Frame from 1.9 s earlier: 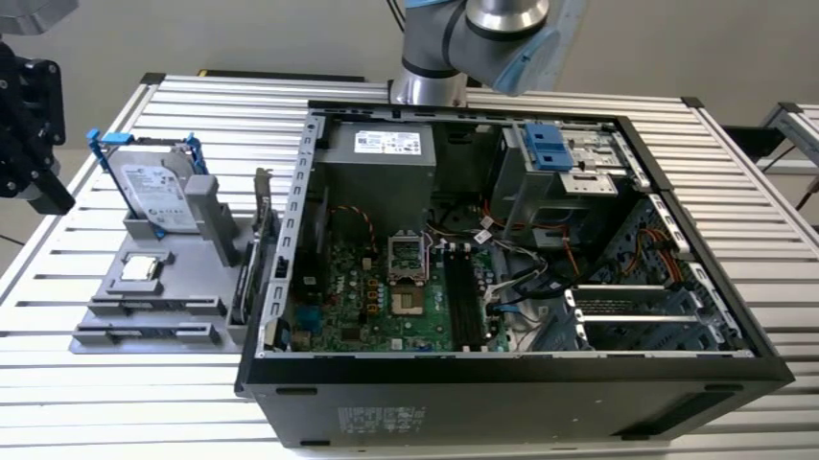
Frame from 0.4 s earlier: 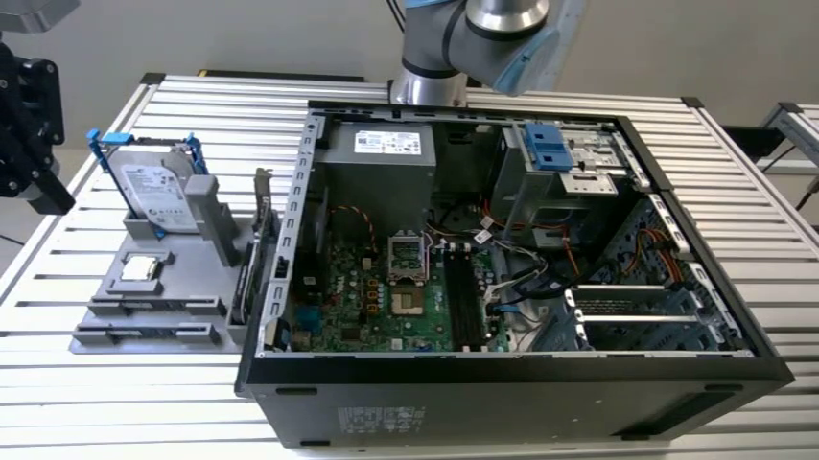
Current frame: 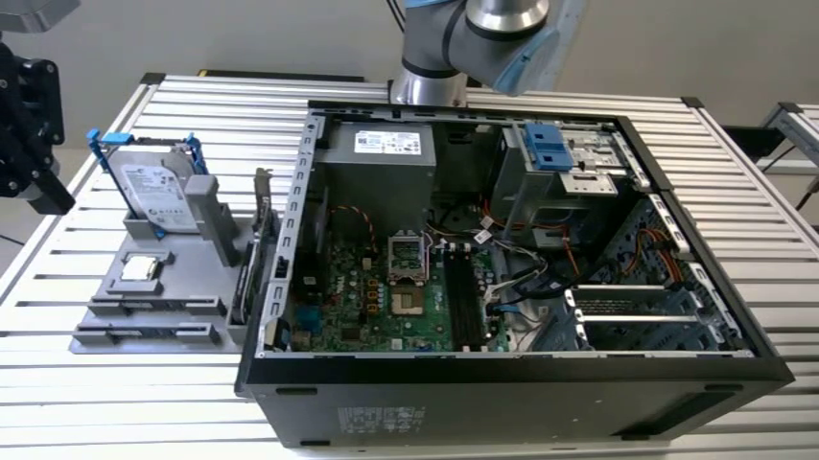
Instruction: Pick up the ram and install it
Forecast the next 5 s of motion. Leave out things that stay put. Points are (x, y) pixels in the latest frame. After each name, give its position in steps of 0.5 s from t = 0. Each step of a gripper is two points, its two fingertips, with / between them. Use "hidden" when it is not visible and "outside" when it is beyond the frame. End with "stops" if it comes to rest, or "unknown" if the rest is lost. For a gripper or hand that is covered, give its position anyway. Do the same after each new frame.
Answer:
gripper: (42, 222)/(66, 191) (14, 243)/(77, 160) (14, 243)/(77, 160) (14, 243)/(77, 160) (13, 243)/(76, 160) (14, 245)/(76, 162) (18, 247)/(76, 164) stops

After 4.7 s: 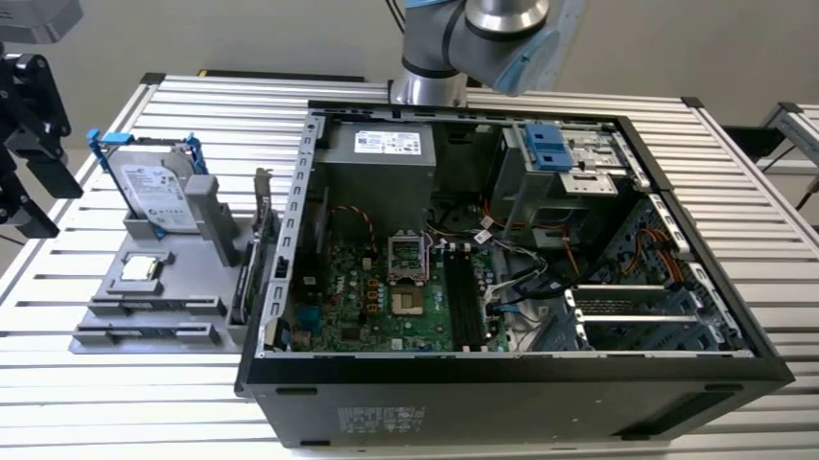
gripper: (20, 250)/(73, 168) (21, 251)/(73, 169) (23, 254)/(75, 171) (25, 256)/(76, 174) (27, 258)/(77, 176) (30, 261)/(78, 179) (34, 264)/(80, 182) (35, 264)/(80, 183) (35, 265)/(81, 183) stops

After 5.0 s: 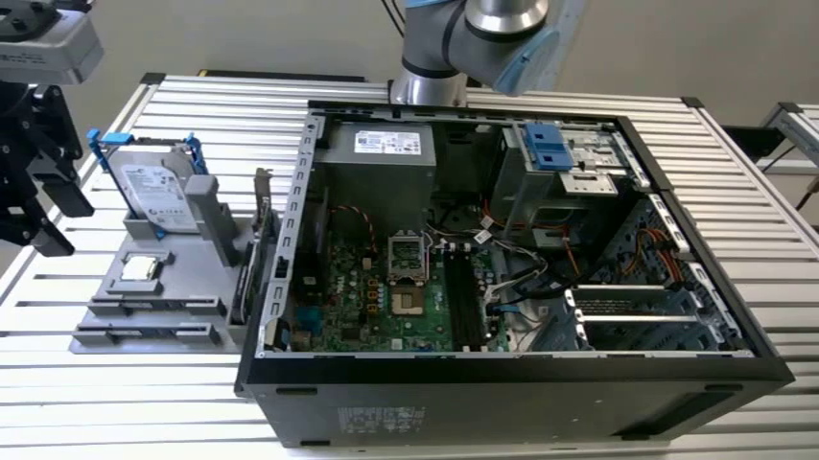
gripper: (40, 269)/(84, 188) (43, 273)/(87, 192) (46, 275)/(89, 194) (49, 278)/(91, 197) (52, 281)/(93, 200) (54, 283)/(95, 203) (57, 286)/(97, 206) (60, 289)/(99, 209) (63, 291)/(101, 212) (66, 294)/(103, 215) (68, 297)/(105, 218)

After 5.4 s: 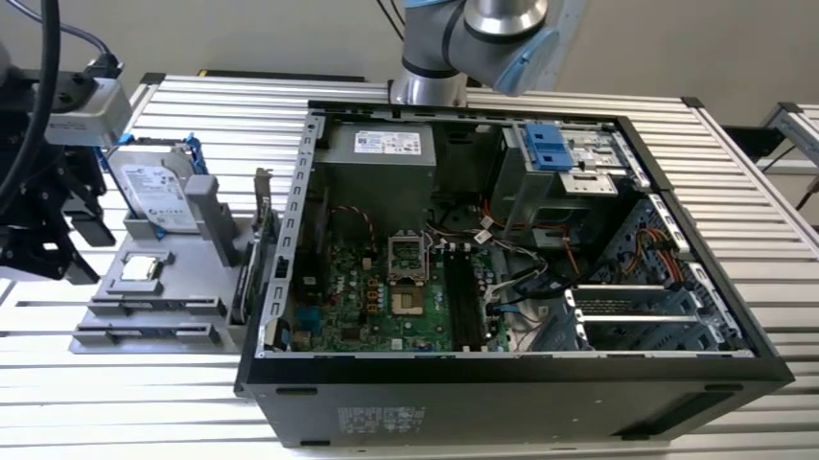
gripper: (70, 298)/(107, 220) (73, 301)/(108, 222) (75, 303)/(111, 225) (78, 306)/(113, 228) (81, 308)/(115, 231) (82, 310)/(116, 233) (84, 312)/(117, 235) (86, 314)/(119, 237) (88, 316)/(120, 239) (90, 318)/(122, 241) (93, 320)/(124, 244)

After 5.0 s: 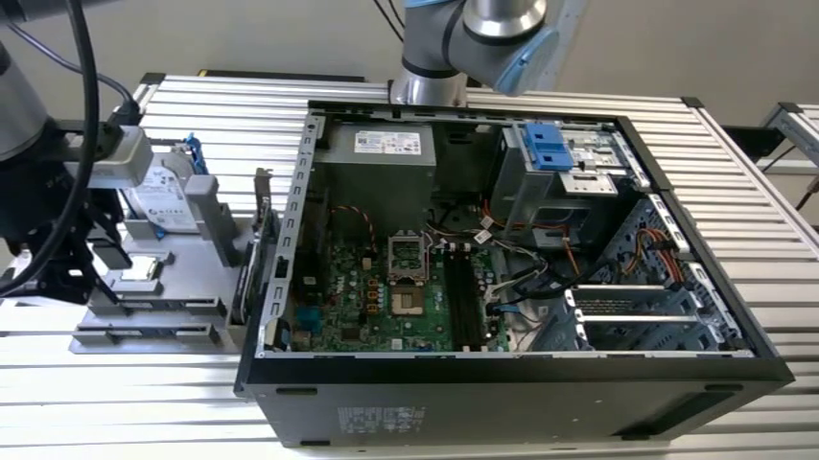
gripper: (93, 320)/(124, 244) (95, 323)/(126, 247) (97, 325)/(128, 249) (101, 328)/(131, 253) (104, 331)/(132, 256) (106, 333)/(134, 258) (108, 335)/(136, 260) (110, 337)/(138, 263) (113, 339)/(140, 265) stops

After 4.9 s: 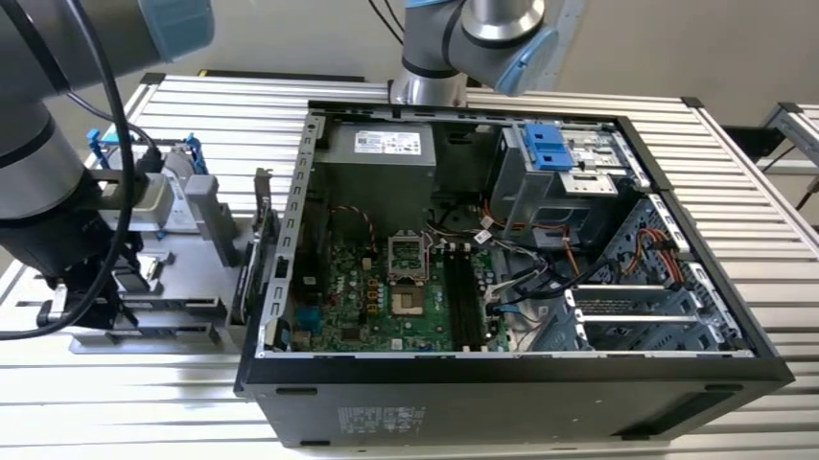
gripper: (116, 342)/(142, 269) (117, 344)/(143, 271) (118, 344)/(143, 271) (119, 345)/(144, 272) (121, 347)/(146, 274) (122, 349)/(147, 277) (124, 352)/(148, 280) (125, 355)/(149, 283) (126, 357)/(150, 285) stops

